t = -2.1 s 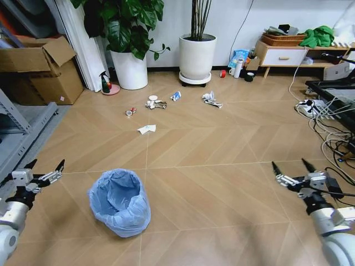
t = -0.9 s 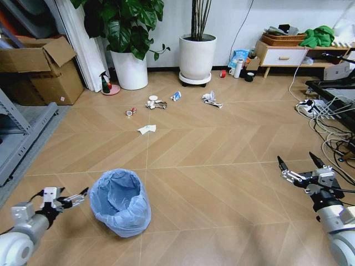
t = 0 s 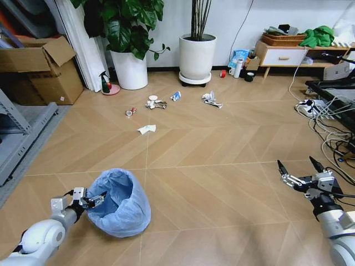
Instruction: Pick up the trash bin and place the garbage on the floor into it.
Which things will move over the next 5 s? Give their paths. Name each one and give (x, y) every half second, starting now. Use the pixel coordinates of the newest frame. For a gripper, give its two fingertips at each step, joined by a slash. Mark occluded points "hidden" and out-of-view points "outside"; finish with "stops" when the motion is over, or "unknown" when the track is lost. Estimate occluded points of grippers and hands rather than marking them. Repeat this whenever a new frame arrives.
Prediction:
trash bin with blue liner: (119, 203) (120, 203) (124, 202) (111, 195) (98, 187) (88, 182) (87, 184) (89, 185) stops
pale blue-white wrapper: (147, 129) (147, 129) (147, 129) (147, 129) (147, 129) (147, 130) (147, 133) (152, 139) (163, 149) (176, 163) (189, 177)
crushed red can: (131, 112) (131, 112) (131, 112) (131, 112) (131, 112) (131, 112) (130, 115) (134, 119) (143, 127) (153, 138) (163, 149)
crumpled white and brown paper: (156, 104) (156, 104) (156, 104) (156, 104) (156, 104) (156, 105) (157, 107) (161, 112) (170, 118) (182, 128) (193, 137)
robot's left gripper: (91, 194)/(106, 193) (94, 189)/(99, 189) (101, 191)/(101, 191) (87, 181)/(87, 181) (71, 173)/(71, 173) (59, 173)/(59, 173) (60, 175)/(60, 175) (62, 175)/(62, 175) (63, 176)/(63, 176) stops
robot's right gripper: (308, 158)/(280, 162) (307, 158)/(280, 162) (306, 161)/(279, 164) (306, 161)/(279, 165) (299, 163)/(273, 168) (295, 169)/(271, 174) stops

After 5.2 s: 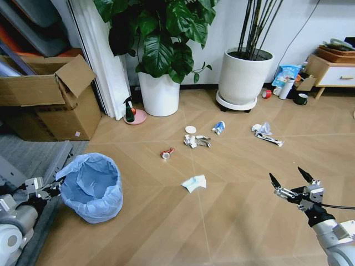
trash bin with blue liner: (91, 188) (93, 188) (94, 186) (93, 190) (91, 194) (86, 197) (81, 199) (76, 202) (74, 202) (76, 201) (88, 200)
pale blue-white wrapper: (194, 183) (205, 206) (217, 234) (219, 240) (219, 240) (219, 240) (219, 240) (219, 240) (217, 238) (215, 231) (215, 206)
crushed red can: (167, 153) (174, 170) (180, 190) (181, 194) stops
crumpled white and brown paper: (197, 141) (206, 156) (215, 173) (217, 176) stops
robot's left gripper: (64, 178)/(64, 178) (65, 178)/(65, 178) (67, 178)/(67, 178) (69, 178)/(69, 178) (65, 180)/(66, 180) (61, 185)/(62, 185) (50, 191)/(50, 191) (47, 190)/(47, 190) (45, 189)/(45, 189) (46, 188)/(46, 188) (56, 186)/(56, 186)
robot's right gripper: (296, 169)/(272, 175) (296, 169)/(271, 175) (295, 169)/(271, 175) (268, 187)/(248, 194) (252, 211)/(240, 223) (245, 223)/(236, 237) (230, 221)/(222, 236) (224, 225)/(217, 240) (219, 229)/(215, 236) (216, 233)/(215, 233) (213, 206)/(213, 206)

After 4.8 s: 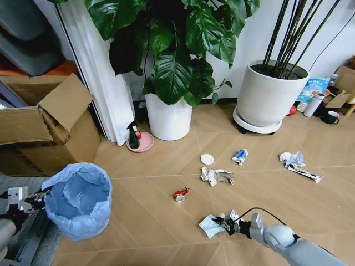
trash bin with blue liner: (78, 201) (103, 197) (123, 191) (125, 188) (127, 188) (129, 188) (123, 184) (114, 178) (116, 178) stops
pale blue-white wrapper: (213, 226) (211, 178) (178, 143) (143, 152) (136, 172) (129, 192) (122, 193) (115, 187) (116, 188) stops
robot's left gripper: (51, 187)/(51, 187) (79, 178)/(79, 178) (102, 173)/(102, 173) (105, 169)/(105, 169) (108, 166)/(108, 166) (110, 168)/(110, 168) (105, 167)/(105, 167) (92, 161)/(92, 161) (94, 162)/(94, 162) stops
robot's right gripper: (213, 219)/(213, 219) (223, 176)/(223, 176) (192, 136)/(192, 136) (143, 145)/(143, 145) (127, 166)/(127, 167) (135, 158)/(133, 171) (153, 141)/(149, 160) (196, 167)/(192, 183) (199, 185)/(198, 202) (184, 184)/(183, 201) (180, 179)/(179, 195)

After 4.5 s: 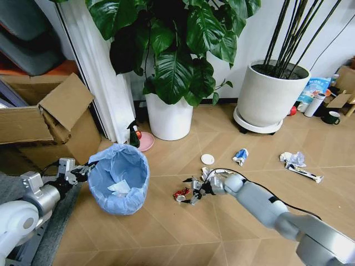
trash bin with blue liner: (119, 179) (118, 179) (117, 180) (117, 180) (116, 180) (115, 179) (115, 178) (115, 179) (116, 180) (121, 184) (127, 188)
pale blue-white wrapper: (119, 188) (119, 189) (118, 189) (117, 189) (117, 189) (116, 188) (116, 187) (116, 187) (117, 189) (122, 192) (126, 196)
crushed red can: (181, 194) (181, 194) (181, 194) (181, 194) (181, 194) (181, 194) (181, 194) (179, 194) (174, 189) (154, 169) (133, 149)
robot's left gripper: (97, 162)/(97, 162) (96, 163)/(96, 163) (95, 164)/(95, 164) (94, 163)/(95, 163) (94, 163)/(94, 163) (94, 162)/(94, 162) (94, 162)/(94, 162) (93, 162)/(94, 162) (93, 162)/(93, 162) (98, 169)/(98, 169) (108, 170)/(108, 170)
robot's right gripper: (184, 184)/(183, 201) (180, 179)/(179, 195) (181, 176)/(180, 192) (182, 181)/(181, 197) (181, 187)/(181, 203) (181, 185)/(181, 201) (181, 188)/(180, 201) (179, 192)/(179, 197) (177, 191)/(177, 194) (155, 158)/(155, 160) (131, 149)/(131, 152)

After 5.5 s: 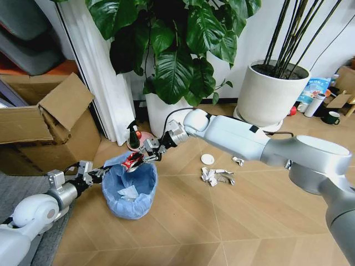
trash bin with blue liner: (130, 185) (129, 185) (128, 185) (128, 183) (129, 182) (129, 181) (131, 180) (133, 178) (135, 176) (137, 174) (138, 174)
pale blue-white wrapper: (129, 193) (129, 193) (128, 193) (128, 192) (129, 190) (129, 190) (130, 189) (132, 187) (134, 186) (137, 184) (138, 183)
crushed red can: (132, 162) (136, 191) (132, 188) (132, 186) (133, 185) (133, 184) (134, 183) (136, 181) (138, 180) (140, 178) (142, 177)
robot's left gripper: (111, 166)/(111, 166) (111, 166)/(111, 166) (109, 166)/(109, 166) (108, 162)/(108, 162) (109, 163)/(109, 163) (110, 163)/(110, 163) (111, 162)/(111, 162) (117, 156)/(117, 156) stops
robot's right gripper: (131, 162)/(132, 166) (133, 163)/(139, 173) (144, 130)/(148, 149) (212, 139)/(208, 154) (246, 158)/(235, 168) (249, 168)/(240, 181) (241, 166)/(233, 177) (239, 171)/(230, 181) (237, 174)/(228, 184) (236, 172)/(227, 182) (226, 165)/(218, 176)

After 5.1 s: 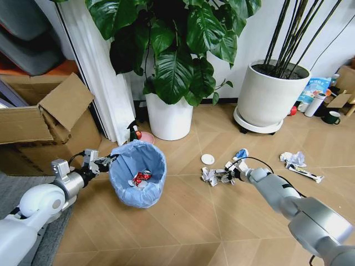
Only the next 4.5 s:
trash bin with blue liner: (138, 174) (139, 173) (139, 173) (137, 176) (135, 178) (140, 181) (144, 181) (144, 179) stops
pale blue-white wrapper: (138, 183) (139, 182) (139, 182) (137, 185) (135, 188) (139, 190) (143, 190) (143, 188) hidden hidden
crushed red can: (142, 177) (143, 176) (143, 176) (141, 178) (138, 181) (143, 184) (147, 184) (147, 183) hidden hidden
crumpled white and brown paper: (217, 176) (217, 176) (216, 176) (212, 170) (200, 154) (179, 132) (162, 135) (148, 157) (146, 173) (145, 179)
robot's left gripper: (118, 155)/(118, 155) (119, 153)/(119, 153) (119, 154)/(119, 154) (119, 155)/(119, 156) (114, 158)/(114, 158) (119, 161)/(119, 161) (128, 162)/(128, 162) (126, 157)/(126, 158) (125, 157)/(125, 157) (123, 158)/(123, 158)
robot's right gripper: (226, 165)/(217, 176) (224, 171)/(219, 177) (224, 175)/(224, 176) (225, 168)/(225, 168) (212, 152)/(212, 153) (197, 125)/(197, 125) (170, 108)/(170, 108) (156, 141)/(156, 141) (156, 156)/(156, 156) (153, 151)/(152, 159)

